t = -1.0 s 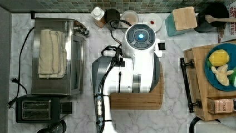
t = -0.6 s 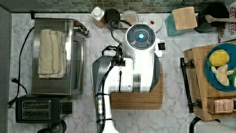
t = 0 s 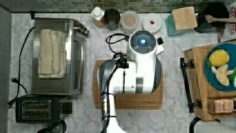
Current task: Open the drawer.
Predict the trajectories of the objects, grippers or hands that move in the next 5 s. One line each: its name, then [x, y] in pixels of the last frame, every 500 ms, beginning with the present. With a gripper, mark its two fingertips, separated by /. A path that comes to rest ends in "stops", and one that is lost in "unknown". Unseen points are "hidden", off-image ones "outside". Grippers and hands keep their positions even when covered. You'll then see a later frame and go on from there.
wooden drawer with black handle: [211, 80] [211, 80] [211, 80] [211, 80] [211, 80] [211, 80] [211, 80] [211, 80] [210, 80] [205, 81] [198, 83]
gripper: [146, 65]/[129, 60] [159, 62]/[141, 63] [178, 74]/[160, 73] [193, 77]/[175, 78] [201, 78]/[182, 79] [198, 80]/[180, 81] [198, 80]/[180, 80] [194, 83]/[178, 84] [190, 84]/[174, 85] [184, 85]/[169, 88] [177, 86]/[162, 86]

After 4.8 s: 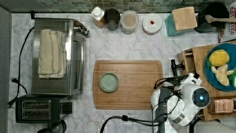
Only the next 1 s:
wooden drawer with black handle: [203, 82] [192, 84] [181, 85]
gripper: [181, 86]/[166, 87] [164, 87]/[149, 86] [150, 88]/[135, 88]

